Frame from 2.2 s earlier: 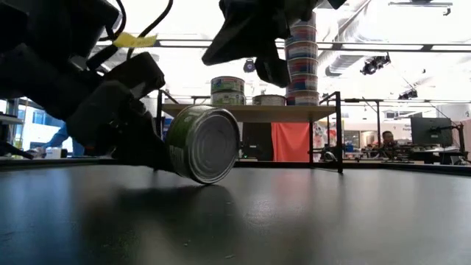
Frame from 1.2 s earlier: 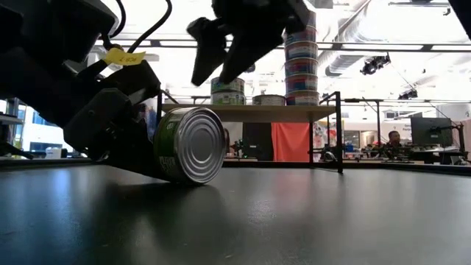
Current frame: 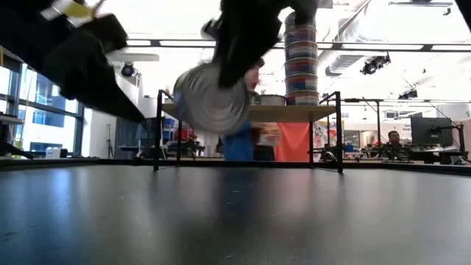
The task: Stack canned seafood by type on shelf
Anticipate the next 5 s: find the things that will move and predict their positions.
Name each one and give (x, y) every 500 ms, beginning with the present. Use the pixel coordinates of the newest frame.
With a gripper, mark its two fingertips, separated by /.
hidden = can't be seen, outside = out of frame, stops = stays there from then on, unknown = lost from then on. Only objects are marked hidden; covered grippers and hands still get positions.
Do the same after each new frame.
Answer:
green-labelled can: (212, 98) (213, 0) (213, 1) (244, 46) (264, 76) (267, 82) (268, 85) (268, 89) stops
left gripper: (144, 121)/(141, 118) (144, 63)/(81, 87) (136, 26)/(80, 62) (134, 29)/(78, 62) (134, 32)/(77, 63) (133, 36)/(76, 64) (132, 41)/(74, 66) (131, 45)/(72, 69) outside outside outside
right gripper: (224, 87)/(215, 79) outside outside outside (273, 75)/(270, 62) (276, 81)/(273, 69) (274, 83)/(273, 73) (273, 86)/(274, 77) (300, 87)/(298, 77) (334, 89)/(329, 75) (367, 90)/(359, 73)

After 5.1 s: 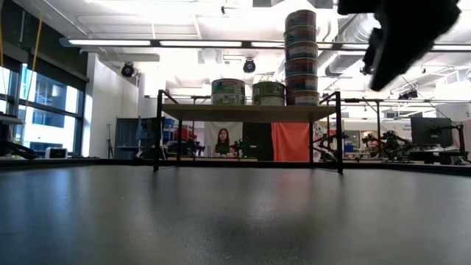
blue and pink Wild Planet can: hidden (9, 167) (247, 166) (238, 166) (238, 166) (233, 159) (226, 151) (227, 147) (229, 147) (232, 147) (228, 57)
left gripper: outside (31, 77)/(18, 85) (241, 138)/(235, 140) (208, 126)/(204, 127) (215, 136)/(209, 139) (181, 151)/(176, 153) (137, 168)/(133, 168) (94, 151)/(90, 152) (89, 135)/(84, 139) (89, 135)/(84, 139) (93, 138)/(88, 141)
right gripper: (374, 91)/(365, 73) (402, 45)/(387, 28) (367, 50)/(434, 46) (300, 149)/(367, 126) (286, 164)/(361, 143) (266, 118)/(338, 120) (246, 57)/(311, 87) (238, 63)/(259, 46) (256, 104)/(232, 94) (249, 133)/(228, 125) (239, 51)/(230, 40)

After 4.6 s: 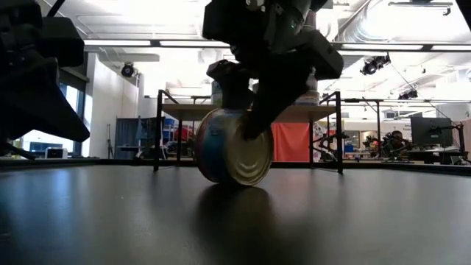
blue and pink Wild Planet can: (233, 147) (227, 34) hidden hidden (302, 2) stops
left gripper: (89, 135)/(84, 139) (93, 139)/(89, 142) (106, 139)/(101, 142) (115, 143)/(111, 146) (115, 163)/(111, 166) (123, 171)/(118, 175) (125, 169)/(120, 173) (124, 168)/(120, 172) (121, 170)/(116, 176) (115, 127)/(101, 143) (110, 59)/(82, 91)
right gripper: (246, 138)/(227, 130) (237, 29)/(231, 18) outside outside outside outside outside outside outside outside outside

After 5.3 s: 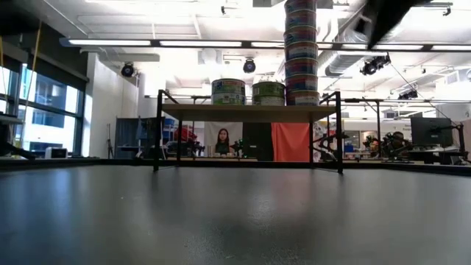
red can: hidden hidden hidden (241, 171) (253, 171) (256, 171) (251, 171) (239, 171) (231, 168) (226, 163) (221, 157)
left gripper: outside outside outside (224, 130)/(219, 132) (232, 93)/(181, 86) (251, 84)/(170, 96) (250, 95)/(174, 112) (216, 124)/(187, 112) (202, 138)/(192, 120) (202, 141)/(192, 132) (202, 144)/(193, 145)
right gripper: (369, 49)/(356, 30) (378, 63)/(414, 78) (374, 13)/(405, 30) (400, 31)/(436, 45) (406, 102)/(463, 114) (350, 136)/(416, 144) (302, 149)/(374, 150) (286, 147)/(365, 137) (276, 145)/(361, 133) (268, 143)/(359, 135) (261, 141)/(356, 137)

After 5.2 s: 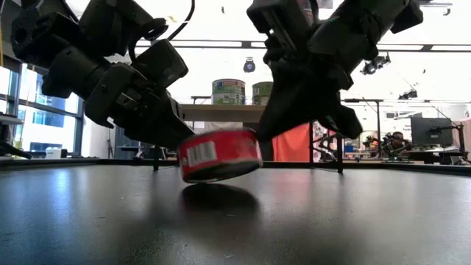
red can: (219, 155) (194, 146) (189, 144) (190, 144) (186, 134) (171, 87) (182, 58) (185, 80) (185, 87) (185, 93) (187, 98)
left gripper: (202, 146)/(193, 150) (180, 171)/(177, 164) (141, 166)/(138, 161) (134, 150)/(98, 149) (135, 143)/(82, 144) (135, 140)/(82, 144) (136, 135)/(81, 142) (136, 136)/(82, 142) (134, 140)/(81, 143) (130, 146)/(78, 145) (128, 149)/(76, 146)
right gripper: (258, 140)/(355, 138) (230, 112)/(326, 126) (211, 63)/(273, 70) (208, 90)/(224, 82) (198, 123)/(198, 106) (181, 82)/(182, 67) (188, 54)/(184, 38) (188, 79)/(186, 64) (189, 90)/(187, 77) (189, 99)/(188, 85) (190, 92)/(185, 77)

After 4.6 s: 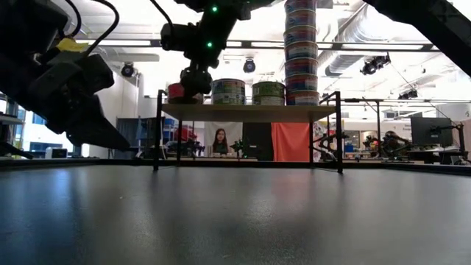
left gripper: (130, 147)/(77, 145) (128, 149)/(76, 146) (128, 149)/(75, 146) (170, 89)/(131, 116) (154, 80)/(114, 111) (138, 72)/(98, 106) (132, 73)/(92, 106) (130, 77)/(91, 107) (130, 77)/(91, 107) (129, 72)/(90, 105) (123, 47)/(89, 91)
right gripper: (188, 99)/(188, 86) (190, 90)/(185, 74) (205, 75)/(202, 33) (325, 107)/(328, 96) (348, 105)/(367, 96) (372, 102)/(406, 96) (370, 85)/(401, 101) (366, 72)/(389, 109) (377, 92)/(392, 120) (379, 110)/(401, 130) (381, 63)/(397, 104)

